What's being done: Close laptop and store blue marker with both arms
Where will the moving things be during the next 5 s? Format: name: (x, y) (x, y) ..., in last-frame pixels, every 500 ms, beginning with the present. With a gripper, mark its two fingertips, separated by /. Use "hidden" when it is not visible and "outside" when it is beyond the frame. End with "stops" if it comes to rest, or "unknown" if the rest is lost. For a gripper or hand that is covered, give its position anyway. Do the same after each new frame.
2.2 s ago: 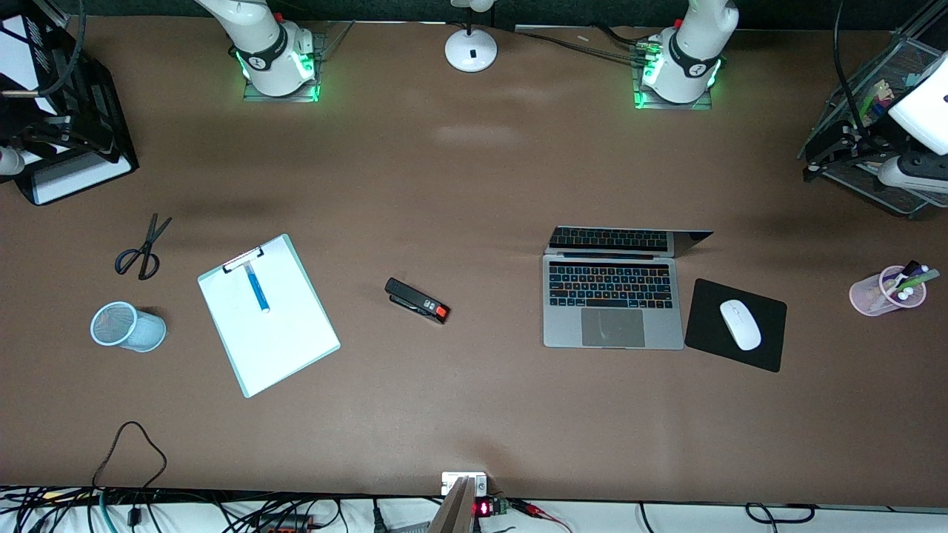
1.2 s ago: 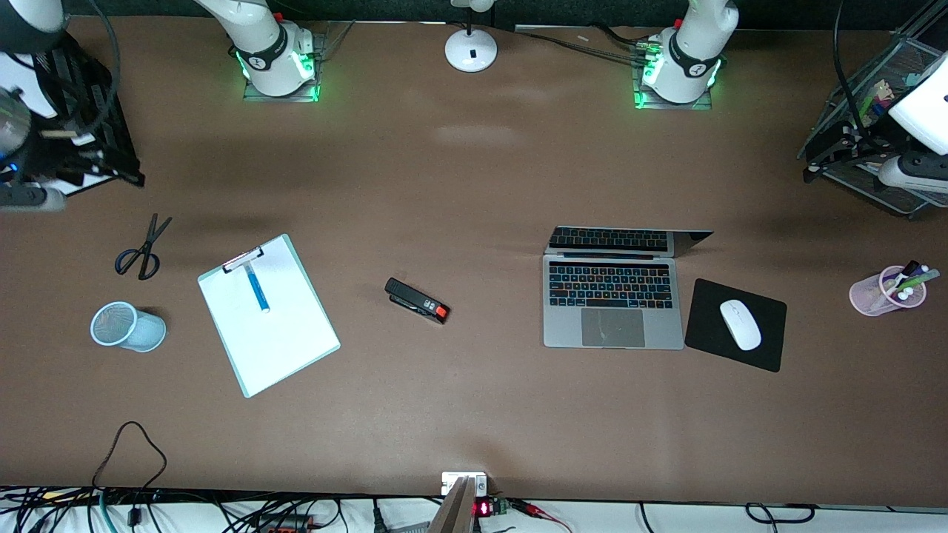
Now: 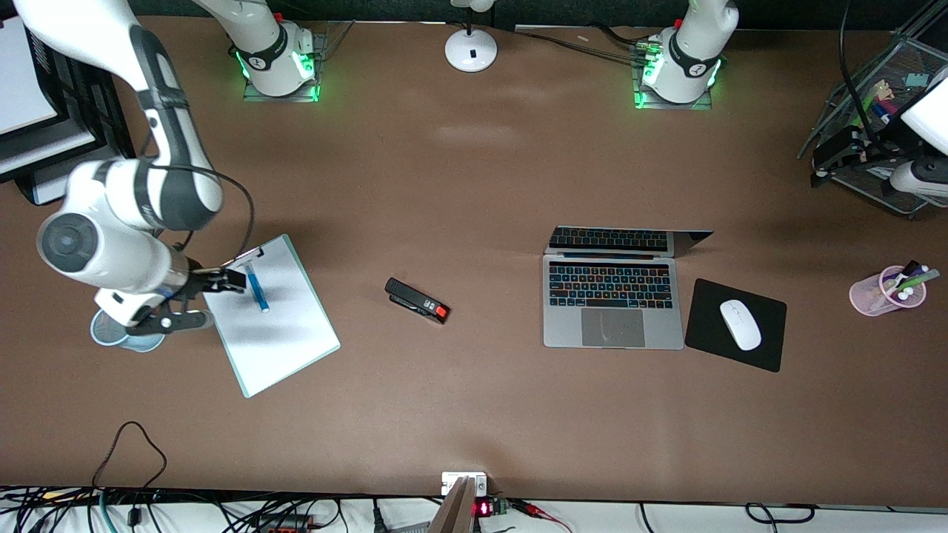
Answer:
blue marker: (256, 286) (256, 286) (256, 286) (256, 286) (256, 286) (256, 286) (256, 286) (228, 296) (188, 309) (149, 322) (127, 307)
robot's left gripper: (813, 184)/(880, 191) (776, 182)/(836, 192) (760, 189)/(816, 200) (692, 194)/(743, 204) (657, 195)/(706, 198) (636, 204)/(683, 201) (620, 221)/(665, 217) (610, 229)/(655, 226) (601, 243)/(645, 240) (598, 252)/(641, 248) (597, 266)/(640, 266)
robot's right gripper: (194, 296)/(239, 290) (206, 322)/(248, 305) (226, 323)/(264, 304) (238, 317)/(272, 299) (247, 312)/(271, 298) (251, 310)/(268, 301) (257, 308)/(264, 304) (255, 313)/(262, 309) (212, 334)/(221, 328) (153, 334)/(160, 326) (134, 312)/(139, 303)

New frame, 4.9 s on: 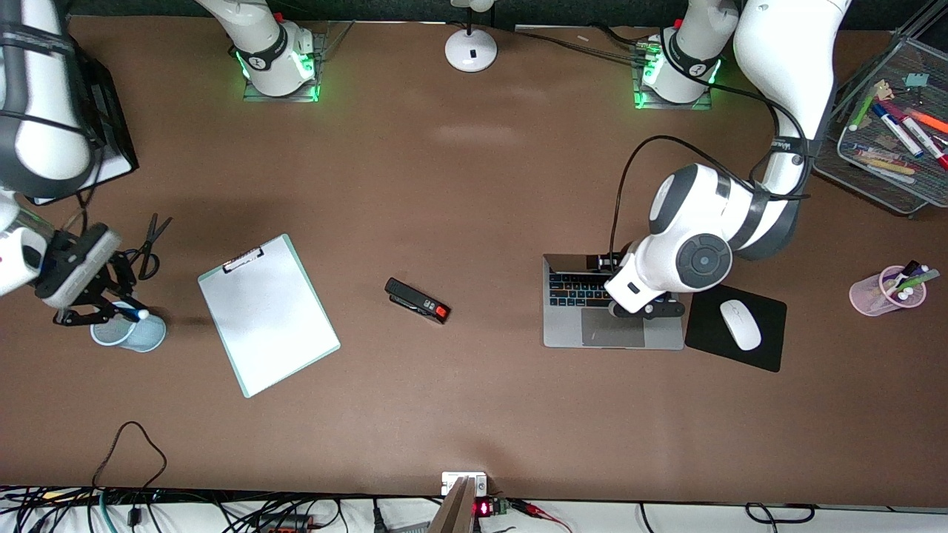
blue marker: (130, 312) (118, 291) (110, 283) (110, 294) (110, 296) (117, 299) (116, 300) (116, 301) (124, 309) (127, 320) (126, 320)
robot's left gripper: (595, 263)/(638, 262) (597, 274)/(640, 274) (590, 290)/(632, 289) (586, 300)/(628, 300) (584, 306)/(625, 306) (582, 315)/(622, 314) (581, 320)/(619, 320) (583, 324)/(621, 324) (600, 319)/(641, 320) (658, 282)/(710, 283) (722, 244)/(783, 243)
robot's right gripper: (136, 319)/(142, 311) (128, 292)/(132, 284) (121, 281)/(123, 272) (121, 292)/(123, 284) (118, 293)/(120, 285) (125, 294)/(127, 286) (128, 292)/(130, 284) (122, 293)/(124, 286) (130, 302)/(132, 295) (122, 307)/(127, 293) (102, 318)/(117, 277)

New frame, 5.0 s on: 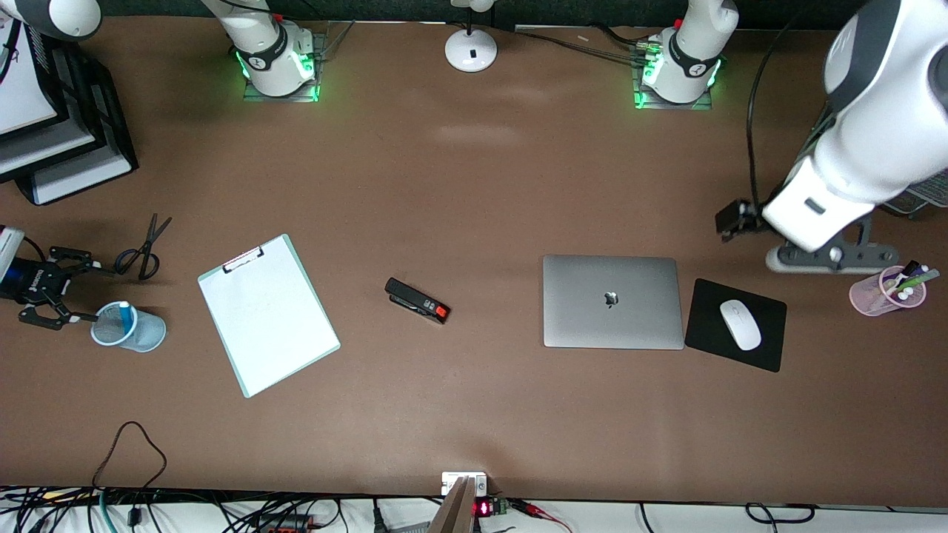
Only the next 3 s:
robot's left gripper: (724, 239)/(785, 239) (742, 206)/(804, 211) (737, 176)/(798, 183) (752, 168)/(814, 174) (760, 164)/(822, 170) (761, 163)/(823, 169) (764, 157)/(827, 165)
robot's right gripper: (101, 317)/(116, 276) (86, 303)/(100, 256) (91, 270)/(116, 228) (125, 238)/(167, 221) (125, 209)/(181, 208) (25, 181)/(85, 189) (38, 164)/(97, 169)

